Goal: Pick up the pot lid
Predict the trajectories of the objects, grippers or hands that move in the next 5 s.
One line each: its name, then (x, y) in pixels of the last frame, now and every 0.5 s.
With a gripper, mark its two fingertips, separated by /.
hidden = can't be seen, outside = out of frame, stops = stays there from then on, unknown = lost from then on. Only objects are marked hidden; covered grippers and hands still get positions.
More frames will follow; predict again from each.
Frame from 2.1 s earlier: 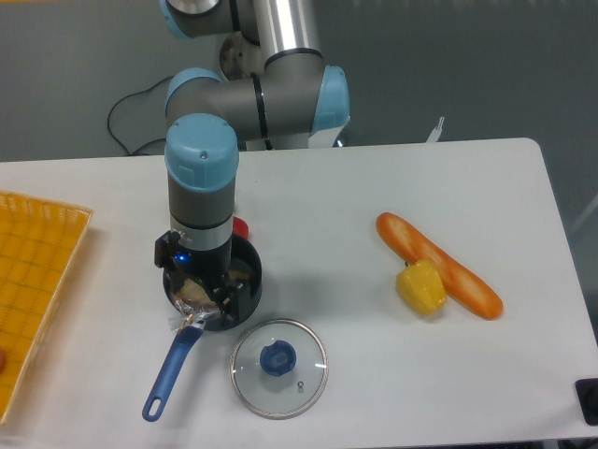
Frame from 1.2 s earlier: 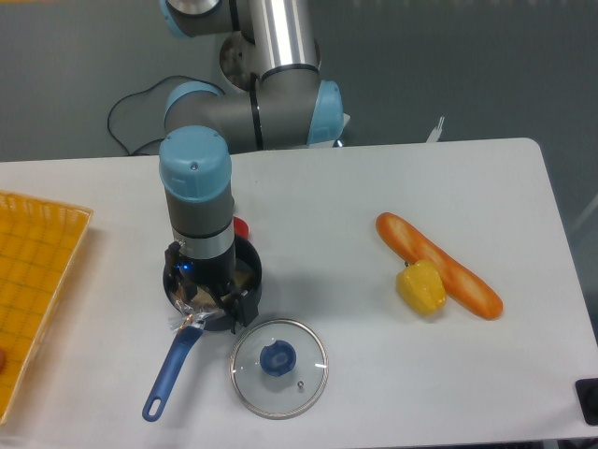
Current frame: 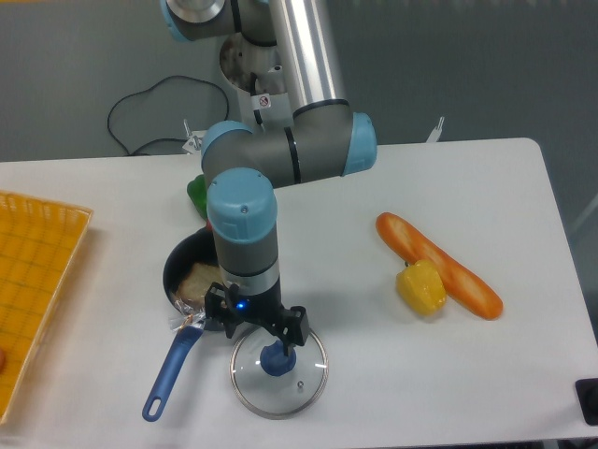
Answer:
gripper: (288, 352)/(235, 337) (316, 348)/(262, 340) (353, 321)/(300, 325) (360, 314)/(308, 325) (347, 316)/(298, 334) (331, 323)/(283, 344) (310, 338)/(263, 363) (305, 340)/(258, 366) (303, 344)/(257, 370) stops

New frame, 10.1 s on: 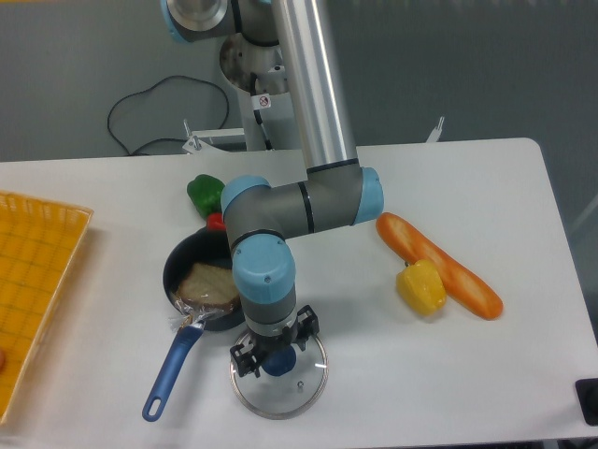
glass pot lid with blue knob: (278, 368) (278, 368) (278, 368) (278, 368) (278, 369) (278, 371) (276, 373) (276, 375) (270, 377) (260, 376) (257, 373)
gripper: (298, 347)/(257, 372) (297, 349)/(256, 373) (297, 349)/(256, 373) (298, 348)/(258, 372) (296, 350)/(260, 371) (292, 354)/(263, 371) (290, 356)/(260, 372) (292, 356)/(259, 368) (290, 361)/(253, 368) (278, 361)/(240, 363) (275, 359)/(237, 360)

